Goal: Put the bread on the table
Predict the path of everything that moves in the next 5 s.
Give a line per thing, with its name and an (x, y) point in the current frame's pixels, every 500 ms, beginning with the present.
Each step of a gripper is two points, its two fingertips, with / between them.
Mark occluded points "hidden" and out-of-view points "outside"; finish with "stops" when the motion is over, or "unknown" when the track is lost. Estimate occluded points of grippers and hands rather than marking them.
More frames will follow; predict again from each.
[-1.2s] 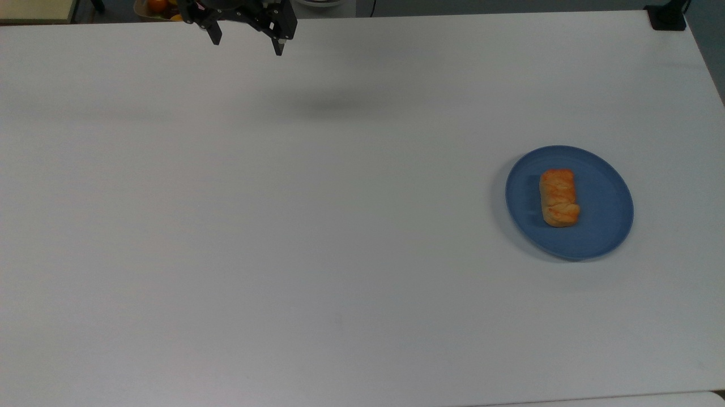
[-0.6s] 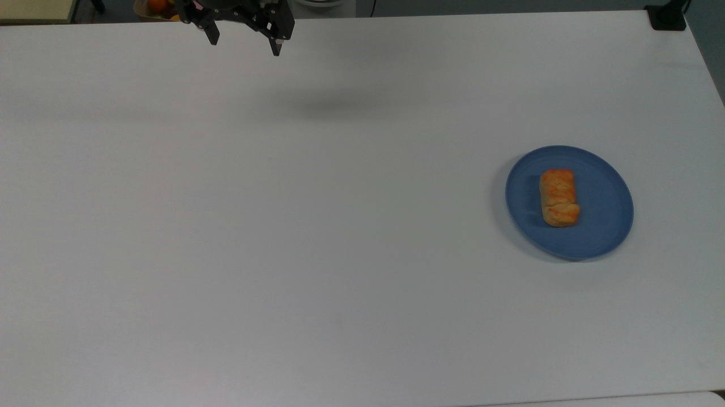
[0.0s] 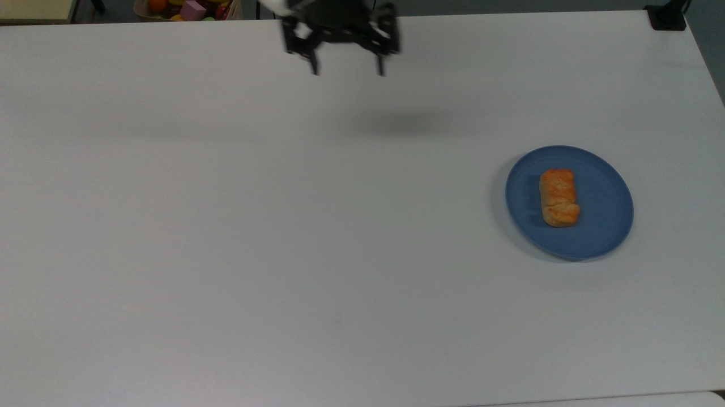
golden bread roll: (560, 198) (560, 198) (560, 198) (560, 198) (564, 197) (565, 197) (563, 198) (571, 183) (575, 122) (544, 63) (524, 65)
gripper: (315, 68)/(375, 69) (444, 118)/(504, 117) (497, 165)/(550, 168) (521, 180)/(573, 182) (528, 188)/(578, 189) (540, 188)/(578, 189) (555, 191)/(564, 191) (570, 182)/(576, 182) (577, 114)/(583, 114) (538, 45)/(543, 44) (522, 53)/(527, 53)

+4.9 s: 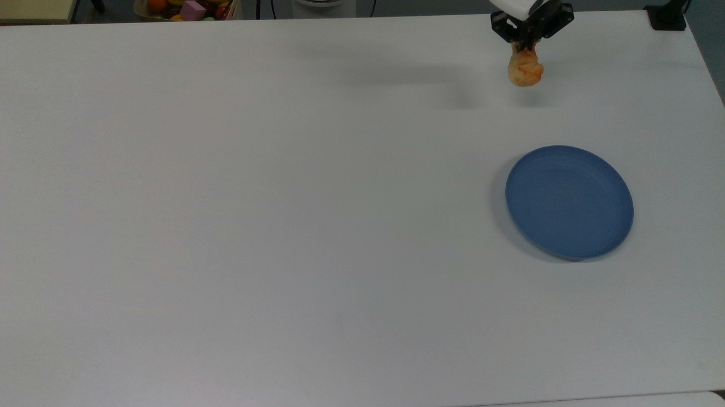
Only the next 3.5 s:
golden bread roll: (524, 61) (522, 79) (518, 85) (521, 80) stops
gripper: (523, 50)/(528, 49) (522, 70)/(526, 70) (510, 78)/(521, 77) (484, 75)/(526, 71) (493, 68)/(538, 64) (470, 41)/(523, 38) (343, 31)/(401, 30) (242, 34)/(301, 36)

